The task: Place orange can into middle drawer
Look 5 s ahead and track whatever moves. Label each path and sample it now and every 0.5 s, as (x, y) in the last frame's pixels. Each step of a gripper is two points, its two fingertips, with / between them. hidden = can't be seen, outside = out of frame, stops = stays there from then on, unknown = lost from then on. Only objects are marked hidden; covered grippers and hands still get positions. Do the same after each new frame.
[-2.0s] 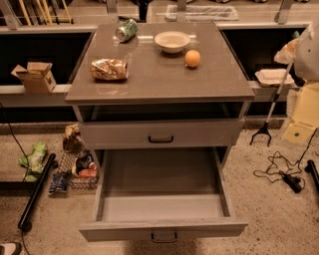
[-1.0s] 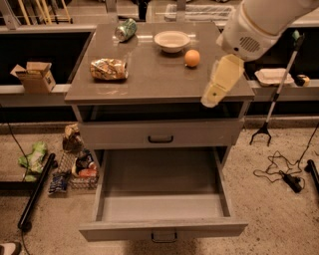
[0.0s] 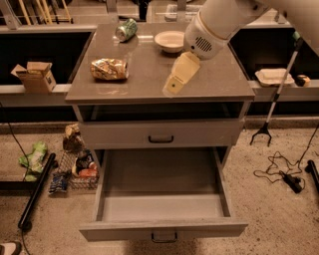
robot gripper: (167, 95)/(170, 78) (141, 89)/(145, 72) (126, 86)/(131, 69) (117, 83)/(122, 67) (107, 81)/(114, 64) (101, 78)/(109, 62) (98, 78)/(105, 62) (96, 79)/(104, 62) (94, 81)/(102, 63) (97, 83)/(104, 65) (101, 80)/(106, 65)

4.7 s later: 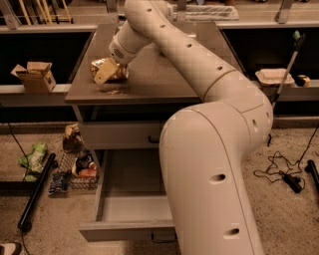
orange can: (110, 69) (110, 68) (118, 64) (130, 65) (141, 78) (143, 101) (145, 125) (144, 147) (140, 163) (134, 183) (129, 193)
robot gripper: (98, 83)/(104, 65) (103, 78)/(106, 66) (113, 73)/(116, 62) (125, 75)/(129, 63) (136, 88)/(141, 75) (139, 112)/(142, 98) (142, 137)/(143, 122) (140, 158)/(141, 144) (138, 174)/(137, 161) (134, 193)/(132, 180) (128, 202)/(127, 191)

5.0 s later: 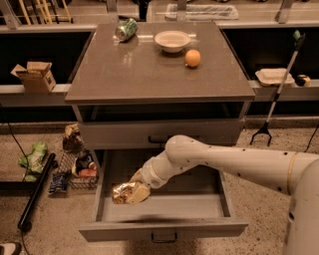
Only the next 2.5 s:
orange can: (129, 193) (126, 196) (123, 200) (121, 202) (123, 203) (125, 204)
robot gripper: (128, 202)/(127, 191) (124, 205)/(124, 194) (120, 208)/(121, 197) (117, 210)/(120, 197) (116, 210)/(123, 192) (115, 211)/(126, 187)

